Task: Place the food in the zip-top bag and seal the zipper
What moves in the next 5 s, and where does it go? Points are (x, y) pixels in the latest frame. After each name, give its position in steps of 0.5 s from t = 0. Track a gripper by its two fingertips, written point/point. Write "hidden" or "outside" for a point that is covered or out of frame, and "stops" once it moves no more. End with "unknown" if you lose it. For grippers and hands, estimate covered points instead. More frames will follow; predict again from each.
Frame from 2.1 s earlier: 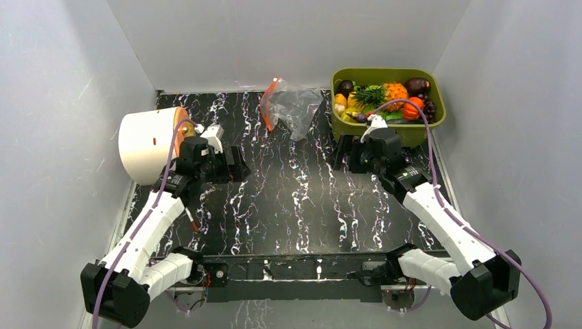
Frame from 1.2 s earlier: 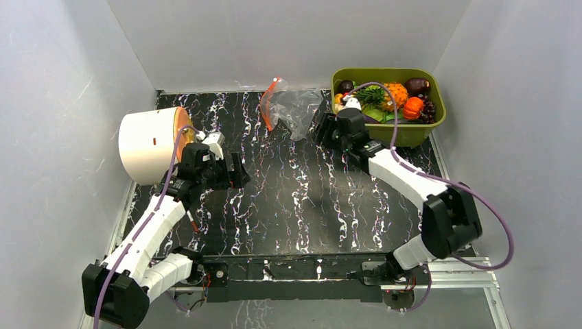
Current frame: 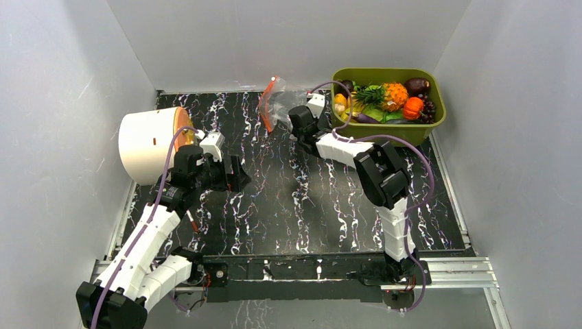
clear zip-top bag with orange zipper: (288, 107) (293, 128) (297, 150) (297, 164) (297, 175) (297, 173) (295, 166) (289, 171) (281, 169) (296, 182) (296, 187)
robot's left gripper: (227, 176)/(250, 179) (228, 176)/(250, 179) (243, 178)/(261, 175) (258, 187)/(269, 179) (266, 180)/(273, 174) (274, 181)/(274, 180) (268, 173)/(268, 173) stops
robot's right gripper: (298, 125)/(300, 126) (303, 139)/(303, 139) (310, 162)/(310, 162) (309, 173)/(309, 173) (308, 177)/(308, 177) (309, 180)/(309, 180) (328, 184)/(328, 184) (325, 170)/(335, 171) (275, 145)/(291, 147) (255, 151)/(273, 148) (270, 154)/(281, 153)

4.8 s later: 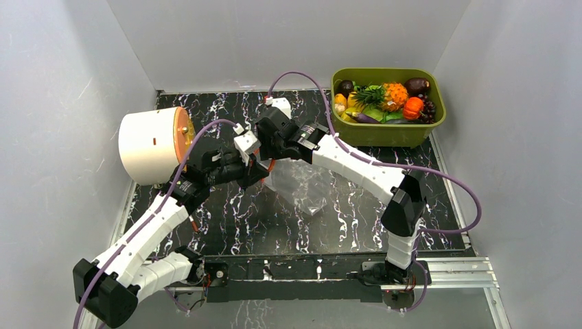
clear zip-top bag with orange zipper: (295, 184) (298, 194) (295, 198) (289, 200) (283, 181) (269, 133) (273, 143) (281, 147) (286, 151) (279, 160) (275, 167)
robot's left gripper: (269, 173)/(269, 173) (266, 172)/(266, 172) (249, 160)/(262, 165) (232, 165)/(249, 164) (251, 188)/(265, 187) (263, 171)/(263, 171) (263, 158)/(263, 158) (269, 173)/(269, 173) (270, 172)/(272, 174) (258, 145)/(275, 156) (254, 150)/(271, 160)
robot's right gripper: (264, 155)/(279, 152) (275, 153)/(275, 153) (284, 149)/(284, 149) (283, 146)/(287, 145) (287, 151)/(295, 151) (283, 153)/(295, 154) (278, 142)/(295, 145) (280, 152)/(296, 157) (290, 156)/(290, 156) (282, 166)/(282, 166) (280, 172)/(280, 172)

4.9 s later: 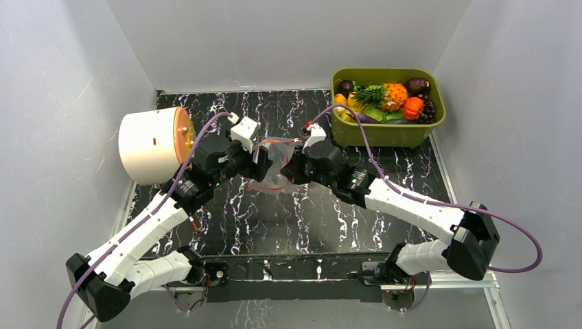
clear zip-top bag with orange zipper: (275, 165) (275, 170) (274, 175) stops
robot's left gripper: (254, 150)/(271, 160) (251, 150)/(269, 162) (257, 166)/(265, 171) (257, 167)/(257, 167) (261, 174)/(261, 174) (268, 181)/(268, 181) stops
robot's right gripper: (280, 172)/(280, 172) (279, 174)/(279, 174) (278, 175)/(278, 175) (289, 175)/(290, 175) (289, 155)/(304, 153) (326, 111)/(345, 111) (344, 104)/(358, 101) (343, 109)/(354, 105) (348, 111)/(355, 108) (356, 105)/(358, 105) (355, 102)/(357, 102)

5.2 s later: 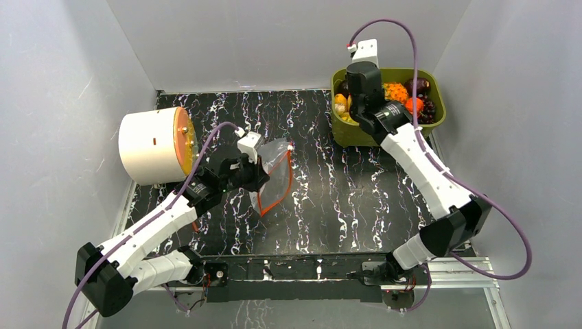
clear zip-top bag with orange zipper: (271, 175) (272, 172) (275, 168) (277, 166) (291, 168) (296, 169) (296, 170) (294, 168) (294, 170) (295, 176) (295, 184)
long purple eggplant: hidden (366, 112) (319, 135) (299, 164) (297, 170) (294, 175) (298, 179) (297, 179) (296, 180) (295, 186) (291, 195)
robot's left gripper: (269, 177)/(269, 177) (270, 172)/(270, 172) (273, 166)/(273, 166) (278, 164)/(278, 164) (291, 163)/(291, 163) (296, 164)/(296, 164) (295, 165)/(295, 165) (285, 162)/(285, 162) (287, 166)/(287, 166) (289, 176)/(289, 176) (287, 180)/(287, 180)
robot's right gripper: (365, 88)/(367, 87) (371, 92)/(373, 92) (336, 117)/(338, 116) (319, 144)/(320, 144) (312, 147)/(314, 147) (308, 152)/(309, 152) (305, 144)/(317, 144) (319, 125)/(345, 124) (334, 111)/(363, 111) (361, 103)/(385, 105) (363, 99)/(382, 99)

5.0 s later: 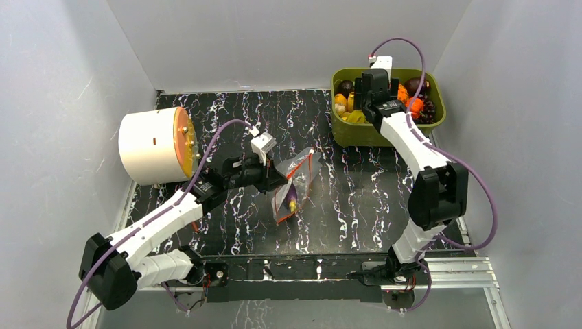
clear zip-top bag with orange zipper: (295, 184) (292, 183) (292, 183) (291, 184) (291, 184) (290, 182) (285, 176) (274, 158) (274, 157) (281, 159) (275, 165)
long purple eggplant: (291, 195) (288, 195) (287, 195) (286, 195) (286, 195) (286, 194) (282, 187) (274, 178) (271, 178) stops
orange-red bell pepper: (413, 108) (415, 107) hidden (408, 110) (408, 110) (408, 110) hidden (374, 103) (328, 116) (292, 156) (293, 159)
robot's left gripper: (288, 180)/(288, 180) (286, 180)/(286, 180) (286, 180)/(286, 180) (285, 181)/(285, 181) (285, 181)/(285, 181) (282, 177)/(282, 177) (275, 170)/(275, 170) (268, 151)/(268, 151) (275, 152)/(275, 152) (279, 153)/(279, 153) (282, 157)/(282, 157)
robot's right gripper: (363, 100)/(383, 101) (376, 94)/(394, 95) (402, 95)/(423, 100) (402, 101)/(424, 107) (404, 106)/(418, 111) (405, 107)/(418, 111) (397, 101)/(410, 105) (360, 99)/(374, 102) (315, 130)/(326, 129) (291, 158)/(299, 157) (291, 161)/(303, 160)

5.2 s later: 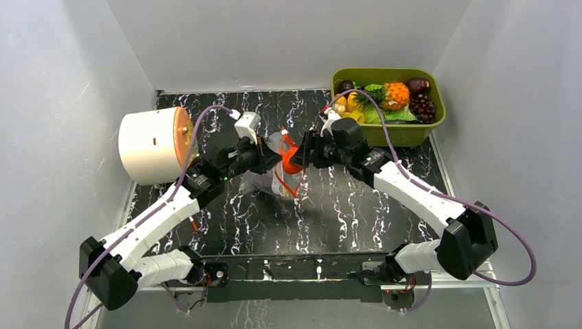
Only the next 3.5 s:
clear zip-top bag with orange zipper: (273, 167) (277, 169) (275, 170) (275, 176) (277, 179) stops
long purple eggplant: (270, 184) (272, 187) (270, 188) (271, 193) (271, 196) stops
orange-red bell pepper: (293, 161) (282, 176) (274, 168) (275, 170) (277, 171) stops
robot's left gripper: (282, 157)/(282, 157) (279, 158)/(279, 158) (276, 162)/(276, 162) (280, 170)/(280, 170) (283, 175)/(283, 175) stops
robot's right gripper: (291, 161)/(304, 160) (286, 157)/(303, 155) (302, 123)/(323, 121) (360, 94)/(385, 99) (405, 86)/(421, 92) (414, 99)/(426, 103) (413, 101)/(428, 107) (414, 102)/(432, 108)

